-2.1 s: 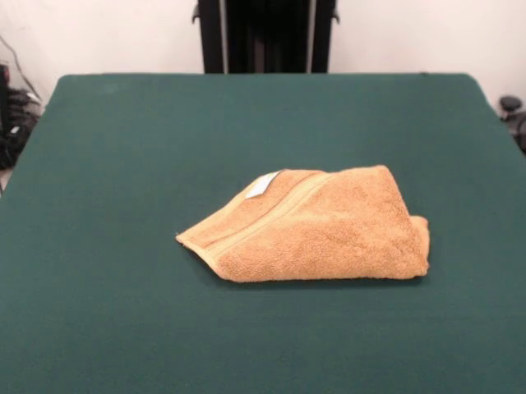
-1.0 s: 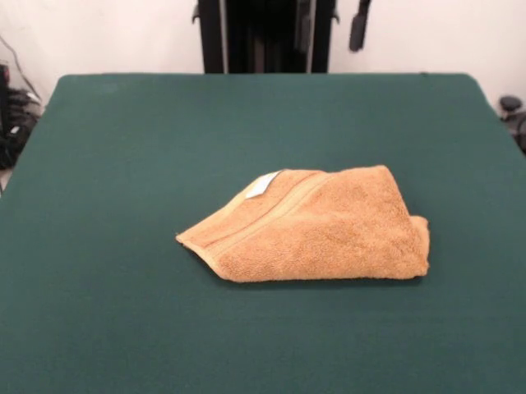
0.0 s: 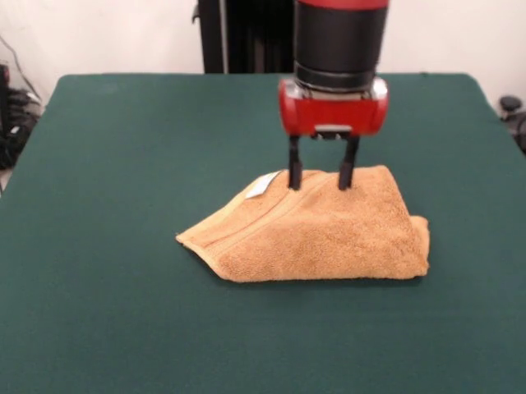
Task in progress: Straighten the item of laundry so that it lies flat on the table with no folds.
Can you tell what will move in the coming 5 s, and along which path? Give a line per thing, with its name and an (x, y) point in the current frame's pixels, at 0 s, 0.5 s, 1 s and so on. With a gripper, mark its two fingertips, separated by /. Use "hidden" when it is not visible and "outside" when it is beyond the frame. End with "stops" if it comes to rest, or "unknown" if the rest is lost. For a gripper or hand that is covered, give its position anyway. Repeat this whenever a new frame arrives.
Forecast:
gripper: (336, 188)/(300, 188) (375, 208)/(340, 208) (383, 211)/(347, 212) (401, 217)/(364, 219) (418, 212)/(382, 216) (442, 205)/(407, 208) (425, 205)/(392, 208) (396, 209)/(365, 211) (390, 209)/(359, 211) (386, 210)/(355, 212) (384, 208)/(353, 209)

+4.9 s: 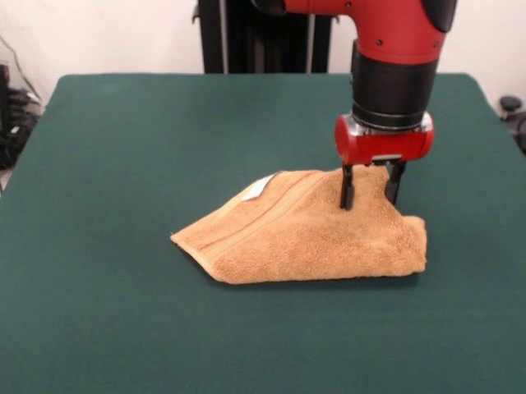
gripper: (384, 208)/(353, 210) (381, 208)/(348, 209) (379, 206)/(346, 207) (379, 207)/(346, 208) (380, 206)/(347, 208) (382, 205)/(350, 206) (395, 197)/(363, 200) (401, 195)/(370, 199) (406, 189)/(376, 193) (403, 197)/(374, 200) (399, 204)/(370, 206)

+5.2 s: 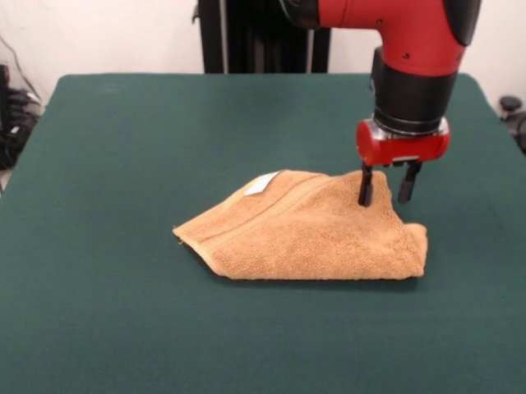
orange towel: (311, 230) (311, 230) (311, 230) (311, 230) (310, 225) (308, 211) (304, 192) (310, 170) (329, 147) (355, 131) (369, 127)
gripper: (399, 204)/(370, 206) (389, 205)/(373, 206) (376, 207)/(376, 207) (376, 206)/(376, 206) (377, 189)/(377, 189) (360, 147)/(360, 147) (348, 122)/(348, 122) (343, 96)/(343, 96) (352, 58)/(352, 58) (366, 18)/(366, 18) (377, 5)/(377, 5)

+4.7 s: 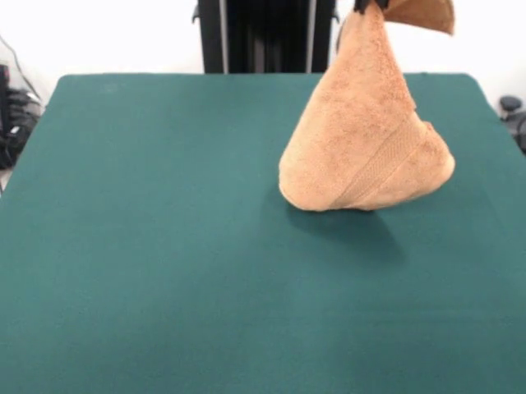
orange towel: (366, 126) (371, 128) (348, 133) (259, 136) (152, 135) (87, 129) (81, 141) (90, 147) (97, 172) (102, 199) (112, 219)
gripper: (372, 12)/(372, 12) (379, 0)/(379, 0) (353, 1)/(353, 1) (282, 3)/(282, 3) (147, 1)/(147, 1) outside (65, 19)/(65, 19) (92, 33)/(92, 33) (95, 66)/(95, 66) (94, 115)/(94, 115) (128, 134)/(98, 132)

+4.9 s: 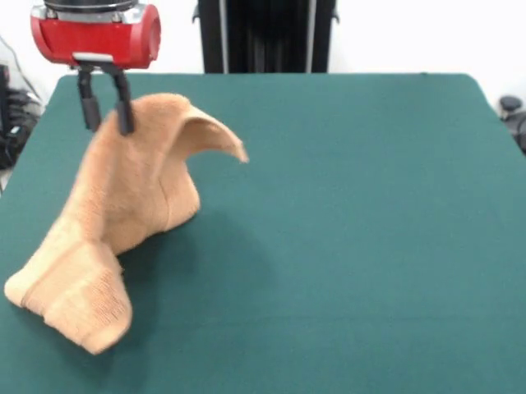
orange towel: (110, 216) (120, 231) (149, 268) (160, 282) (160, 282) (160, 282) (160, 282) (160, 283) (158, 284) (156, 286) (155, 286)
gripper: (116, 132)/(108, 131) (146, 137)/(105, 133) (201, 107)/(161, 106) (198, 98)/(157, 96) (191, 169)/(150, 167) (233, 205)/(196, 205) (249, 216)/(215, 217) (251, 225)/(219, 226) (245, 237)/(213, 238) (239, 245)/(207, 246) (233, 247)/(205, 248)

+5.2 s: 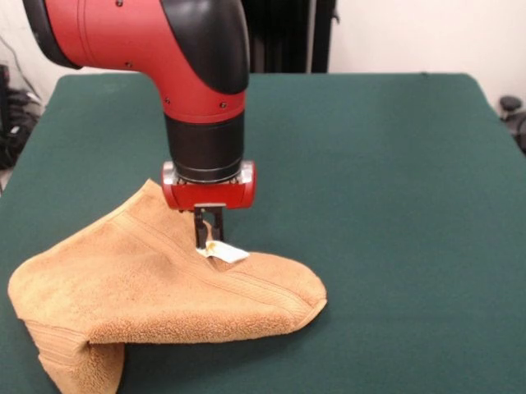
orange towel: (154, 286) (154, 286) (154, 286) (155, 284) (157, 281) (157, 276) (158, 274) (164, 265) (180, 247) (190, 230) (175, 212)
gripper: (212, 250)/(209, 250) (212, 250)/(209, 250) (213, 249)/(209, 249) (215, 245)/(212, 245) (216, 234)/(213, 234) (213, 220)/(209, 220) (214, 219)/(210, 219) (223, 202)/(220, 202) (240, 175)/(237, 175) (239, 143)/(235, 143) (204, 115)/(200, 115)

